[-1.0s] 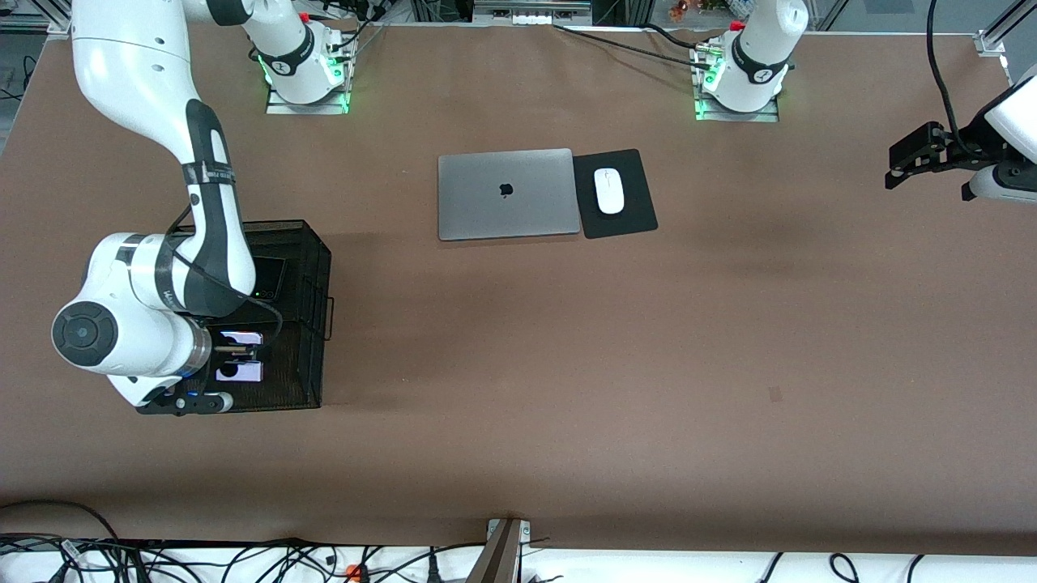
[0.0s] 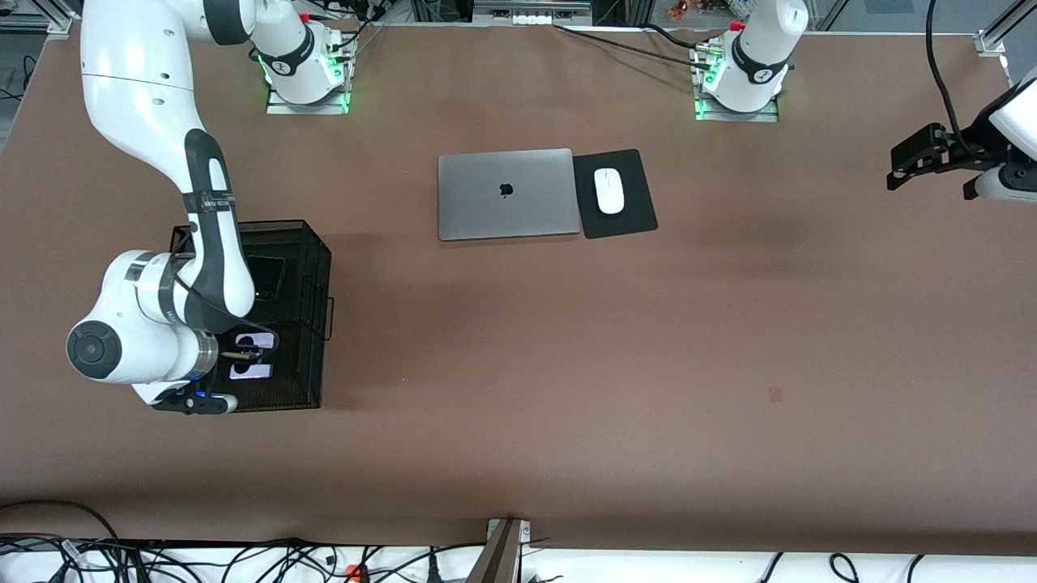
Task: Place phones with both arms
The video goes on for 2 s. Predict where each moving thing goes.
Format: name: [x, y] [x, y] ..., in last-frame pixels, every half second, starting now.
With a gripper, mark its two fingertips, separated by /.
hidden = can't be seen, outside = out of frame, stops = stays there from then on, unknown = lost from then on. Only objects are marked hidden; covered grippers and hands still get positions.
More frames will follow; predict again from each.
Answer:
robot's right gripper: [233, 352]/[274, 355] [224, 340]/[270, 342] [191, 303]/[241, 310] [145, 291]/[195, 302] [113, 283]/[170, 293]

